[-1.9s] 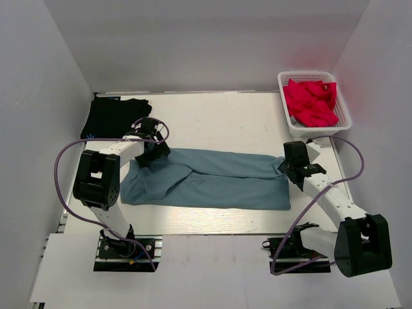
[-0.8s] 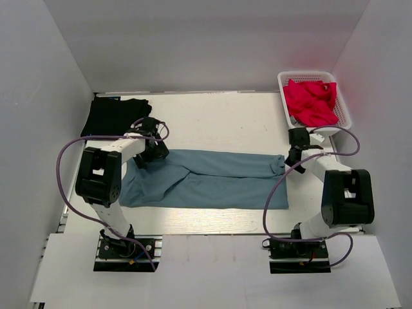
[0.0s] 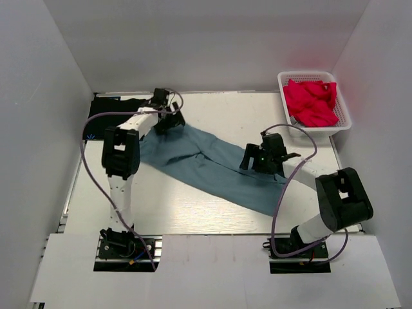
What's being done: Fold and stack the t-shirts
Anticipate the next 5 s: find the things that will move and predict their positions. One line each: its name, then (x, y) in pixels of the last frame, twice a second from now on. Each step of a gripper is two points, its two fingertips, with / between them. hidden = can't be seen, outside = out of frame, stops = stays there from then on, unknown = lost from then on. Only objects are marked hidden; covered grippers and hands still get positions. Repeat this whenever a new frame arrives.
blue-grey t-shirt: (209, 167) (208, 164) (207, 164) (207, 164) (207, 164) (207, 164) (207, 164) (206, 157) (206, 146) (206, 141) (206, 138)
robot's left gripper: (168, 134)/(184, 126) (212, 108)/(224, 102) (210, 103)/(222, 97) (184, 75)/(201, 69) (177, 192)/(194, 187) (174, 230)/(189, 226) (182, 233)/(185, 233) (191, 218)/(191, 218) (191, 179)/(191, 179) (185, 153)/(185, 153) (184, 146)/(184, 146)
robot's right gripper: (240, 167)/(257, 170) (204, 213)/(218, 205) (206, 224)/(217, 213) (212, 208)/(227, 200) (227, 214)/(244, 211) (227, 227)/(244, 225) (233, 229)/(239, 228) (233, 219)/(233, 219) (233, 178)/(233, 178) (234, 150)/(234, 150) (232, 143)/(232, 143)

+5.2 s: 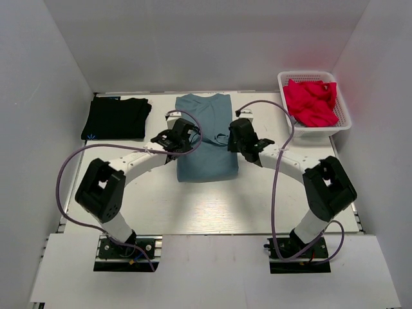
blue-grey t-shirt: (206, 138) (206, 138) (206, 138) (206, 137) (205, 137) (205, 137) (206, 137) (208, 140) (208, 140) (210, 156) (212, 165)
robot's left gripper: (184, 146)/(184, 146) (175, 142)/(194, 137) (170, 159)/(189, 154) (166, 172)/(185, 166) (167, 178)/(186, 173) (176, 175)/(187, 171) (184, 173)/(185, 173) (179, 181)/(189, 177) (188, 181)/(188, 181) (186, 195)/(186, 195) (187, 194)/(187, 194)
robot's right gripper: (231, 143)/(231, 143) (224, 140)/(237, 140) (217, 145)/(234, 144) (211, 139)/(227, 139) (221, 148)/(237, 149) (228, 171)/(242, 174) (233, 173)/(233, 173) (235, 177)/(235, 177) (235, 177)/(235, 177) (239, 185)/(240, 185) (246, 187)/(247, 187)

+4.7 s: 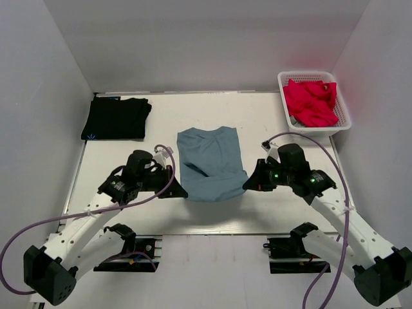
blue-grey t-shirt: (212, 164) (212, 166) (213, 165) (212, 160) (210, 153) (210, 153) (209, 149) stops
robot's left gripper: (188, 194)/(188, 194) (188, 190)/(188, 190) (184, 166)/(184, 166) (183, 146)/(183, 146) (172, 136)/(184, 130) (175, 128)/(191, 120) (185, 131)/(200, 125) (181, 123)/(197, 118) (191, 147)/(206, 143) (186, 163)/(201, 158) (169, 153)/(187, 148)
robot's right gripper: (244, 186)/(244, 186) (246, 182)/(246, 182) (243, 157)/(243, 157) (240, 142)/(240, 142) (226, 125)/(233, 128) (224, 129)/(236, 132) (216, 129)/(227, 133) (218, 126)/(230, 129) (217, 155)/(229, 158) (221, 159)/(233, 162) (230, 153)/(244, 153)

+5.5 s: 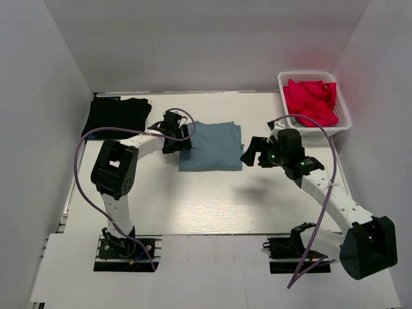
blue-grey t-shirt: (210, 147) (212, 145) (209, 143) (181, 140) (159, 126) (134, 110) (132, 108) (126, 110) (120, 117) stops
robot's left gripper: (174, 151)/(189, 148) (185, 145)/(193, 144) (185, 143)/(185, 143) (155, 132)/(155, 132) (139, 109)/(139, 109) (126, 89)/(126, 89) (120, 86)/(120, 86) (107, 87)/(107, 87) (83, 106)/(102, 109) (96, 88)/(117, 84) (159, 167)/(174, 164)
robot's right gripper: (241, 158)/(258, 158) (249, 158)/(267, 158) (251, 160)/(269, 160) (249, 154)/(268, 154) (243, 151)/(261, 151) (238, 148)/(255, 148) (236, 146)/(252, 147) (231, 143)/(247, 144) (229, 138)/(244, 139) (234, 147)/(250, 148) (248, 173)/(264, 173)

